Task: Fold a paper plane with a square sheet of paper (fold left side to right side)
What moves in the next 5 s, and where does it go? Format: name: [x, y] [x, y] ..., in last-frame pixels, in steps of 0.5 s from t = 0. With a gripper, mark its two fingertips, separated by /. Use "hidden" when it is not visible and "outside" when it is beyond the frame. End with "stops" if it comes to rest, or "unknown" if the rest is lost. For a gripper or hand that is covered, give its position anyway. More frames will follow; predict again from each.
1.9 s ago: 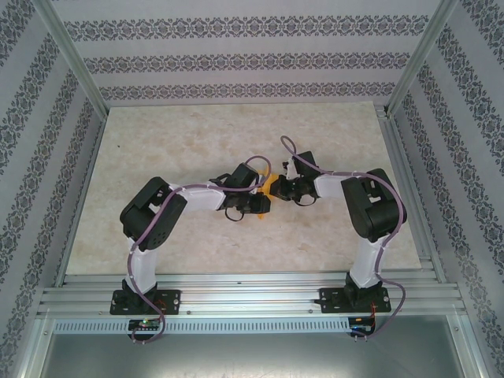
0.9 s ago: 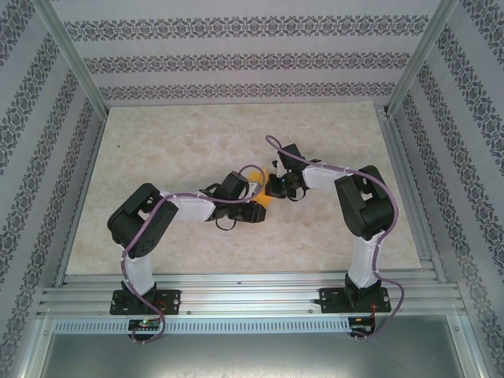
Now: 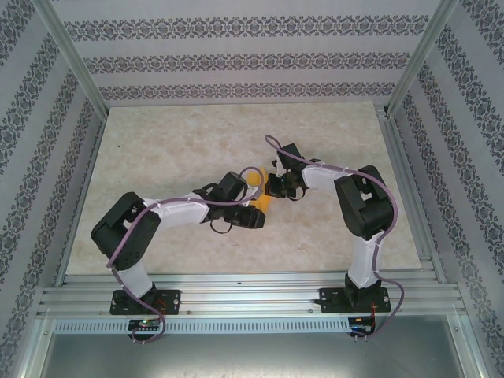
robot's left gripper: [258, 224]/[264, 225] [267, 212]/[272, 212] [268, 213]/[273, 213] [263, 221]/[268, 222] [257, 213]/[263, 214] [264, 184]/[267, 183] [263, 193]/[265, 193] stops
robot's right gripper: [268, 194]/[268, 194] [268, 194]/[268, 194] [268, 194]/[268, 194] [268, 194]/[268, 194] [269, 193]/[270, 193] [269, 193]/[270, 193] [269, 193]/[270, 193] [268, 185]/[273, 186] [261, 213]/[264, 213] stops

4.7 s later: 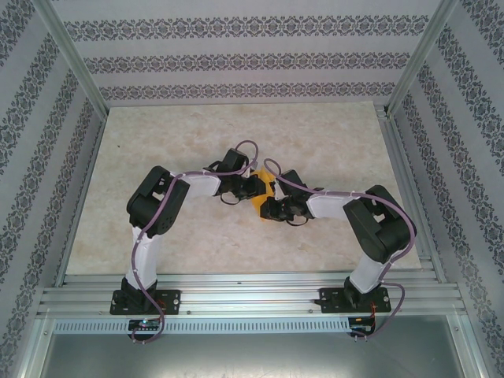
robot's left gripper: [263, 193]/[265, 192] [265, 191]/[268, 189] [264, 180]/[268, 178] [263, 166]/[267, 164] [256, 155]/[261, 152] [222, 146]/[231, 143] [259, 186]/[268, 184] [267, 188]/[274, 185] [269, 189]/[273, 188] [267, 184]/[276, 183] [266, 191]/[277, 193]
robot's right gripper: [260, 216]/[263, 216] [261, 215]/[263, 216] [261, 215]/[263, 216] [261, 215]/[263, 215] [261, 215]/[264, 215] [273, 191]/[280, 191] [298, 189]/[308, 191] [302, 188]/[312, 191] [299, 188]/[309, 192] [305, 192]/[315, 196] [312, 193]/[322, 197]

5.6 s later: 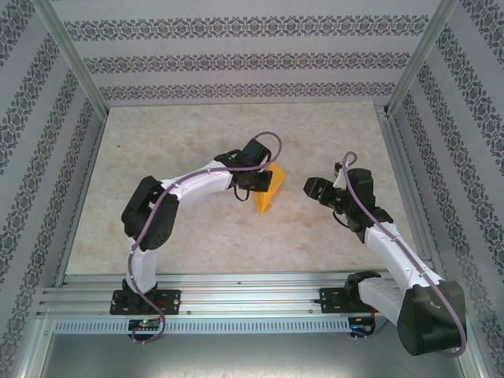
orange paper: [268, 185] [273, 147] [276, 145] [276, 147] [277, 150] [276, 150] [269, 153] [272, 170] [271, 190] [269, 194] [269, 195]
robot's left gripper: [265, 186]/[265, 186] [266, 149]/[266, 149] [269, 149]/[269, 149] [270, 154]/[271, 154] [270, 157]/[271, 157] [269, 159]/[274, 156] [239, 147]/[252, 141] [165, 165]/[183, 155] [160, 177]/[178, 167] [193, 184]/[208, 177] [254, 191]/[268, 189]
robot's right gripper: [305, 184]/[315, 189] [276, 184]/[286, 188] [265, 179]/[276, 182] [268, 177]/[277, 177] [265, 181]/[275, 180] [271, 181]/[275, 181] [276, 183]/[277, 182] [286, 192]/[287, 191] [274, 213]/[278, 207] [260, 215]/[278, 202] [291, 196]/[312, 196]

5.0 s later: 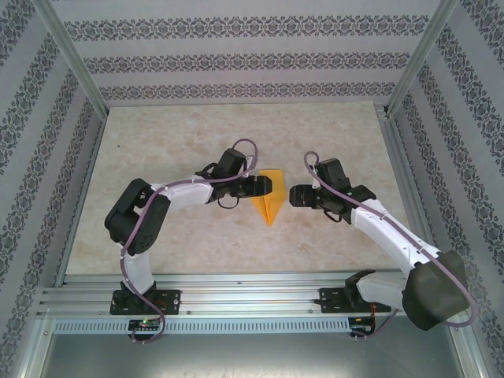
orange paper: [269, 195] [270, 198] [273, 197] [277, 192] [281, 192] [278, 193] [275, 200] [274, 205] [275, 203] [276, 202] [264, 191]
robot's left gripper: [256, 191]/[271, 189] [262, 201]/[275, 199] [272, 200]/[273, 200] [275, 191]/[275, 191] [278, 191]/[278, 191] [241, 167]/[251, 166] [243, 194]/[252, 195] [266, 214]/[274, 215] [270, 219]/[276, 220] [262, 205]/[271, 206] [225, 190]/[236, 188]
robot's right gripper: [293, 196]/[313, 197] [303, 197]/[322, 200] [298, 195]/[314, 199] [290, 192]/[298, 196] [289, 189]/[290, 189] [286, 190]/[286, 190] [278, 200]/[278, 200] [278, 202]/[280, 203] [284, 198]/[291, 202] [278, 204]/[280, 206] [265, 191]/[265, 191]

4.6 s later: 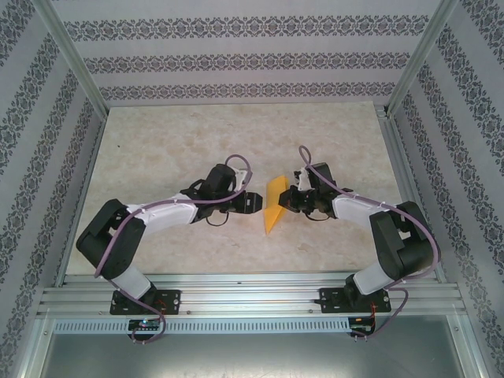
orange paper: [276, 202] [261, 188] [264, 196] [269, 203] [271, 206] [269, 206] [267, 206] [265, 206] [263, 208] stops
robot's left gripper: [253, 203]/[263, 204] [222, 195]/[234, 191] [222, 198]/[234, 192] [242, 199]/[252, 196] [267, 206]/[275, 204] [264, 201]/[274, 200] [258, 209]/[268, 208] [258, 213]/[267, 212] [253, 219]/[261, 218] stops
robot's right gripper: [277, 203]/[277, 203] [263, 188]/[263, 188] [269, 201]/[269, 201] [277, 206]/[277, 206] [281, 210]/[281, 210] [281, 208]/[281, 208] [275, 208]/[275, 208] [271, 209]/[271, 209] [269, 210]/[272, 211] [270, 211]/[274, 213] [269, 217]/[270, 217]

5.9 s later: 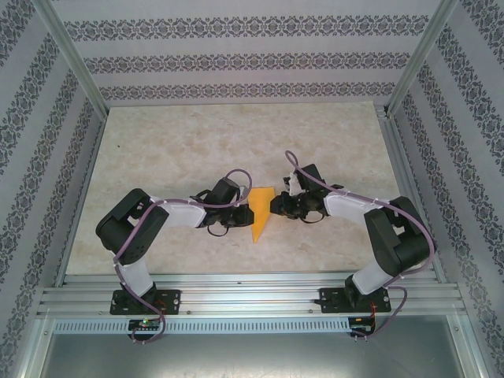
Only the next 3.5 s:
robot's right gripper: [269, 211]/[274, 213] [274, 214]/[278, 216] [270, 216]/[273, 218] [274, 211]/[277, 213] [265, 204]/[267, 206] [261, 207]/[264, 209] [262, 209]/[266, 211] [262, 211]/[269, 214]

